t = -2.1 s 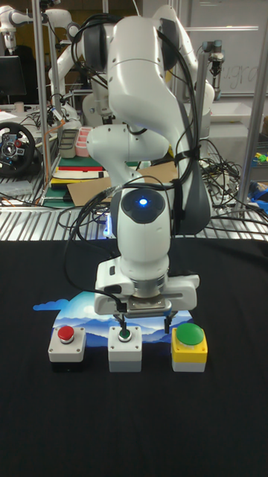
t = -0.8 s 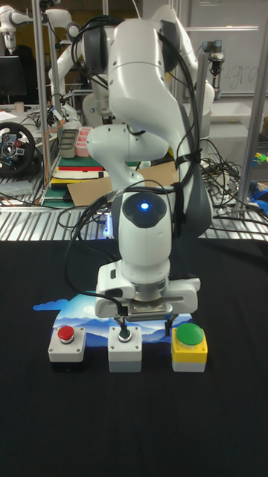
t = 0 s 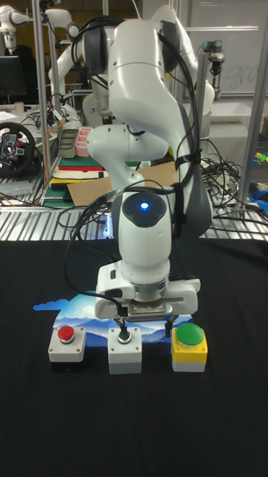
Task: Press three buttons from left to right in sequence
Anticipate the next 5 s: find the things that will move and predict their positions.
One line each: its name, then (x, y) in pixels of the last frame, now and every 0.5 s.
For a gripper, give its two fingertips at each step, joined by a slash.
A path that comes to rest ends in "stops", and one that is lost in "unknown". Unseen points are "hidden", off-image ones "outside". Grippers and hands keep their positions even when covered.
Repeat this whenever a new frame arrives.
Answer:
robot gripper: (124, 337)/(167, 337) (125, 332)/(168, 332) (126, 325)/(168, 325) (128, 321)/(171, 320) (137, 318)/(180, 318) (144, 317)/(184, 317) (151, 317)/(179, 317) (158, 317)/(173, 317) (163, 316)/(168, 316) (170, 321)/(175, 321) (176, 325)/(181, 325)

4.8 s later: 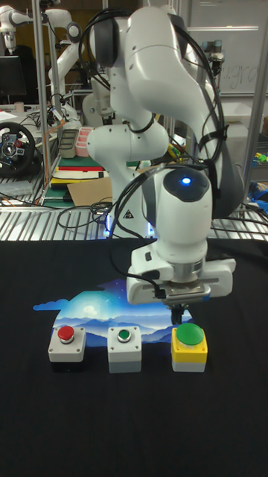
robot gripper: (174, 324)/(179, 324) (180, 325)/(185, 325) (185, 327)/(190, 327) (189, 329)/(194, 329) (190, 334)/(195, 334) (190, 334)/(195, 334) (189, 335)/(195, 335) stops

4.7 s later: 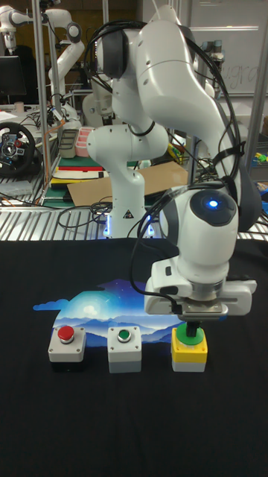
robot gripper: (189, 336)/(194, 336) (189, 337)/(194, 337) (189, 338)/(194, 339) (190, 338)/(195, 339) (190, 335)/(195, 336) (190, 332)/(195, 333) (189, 328)/(194, 329) (185, 319)/(190, 320) (177, 309)/(182, 310) (155, 295)/(160, 295) (135, 282)/(140, 282)

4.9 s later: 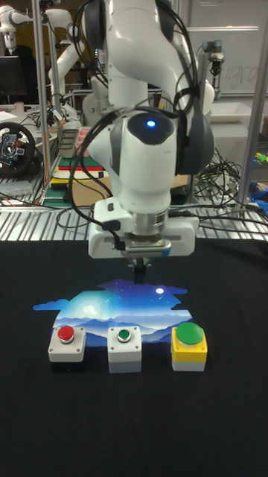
robot gripper: (137, 283)/(142, 283) (127, 277)/(133, 277) (118, 272)/(124, 272) (110, 268)/(116, 268) (102, 265)/(108, 265) (103, 265)/(109, 265) stops

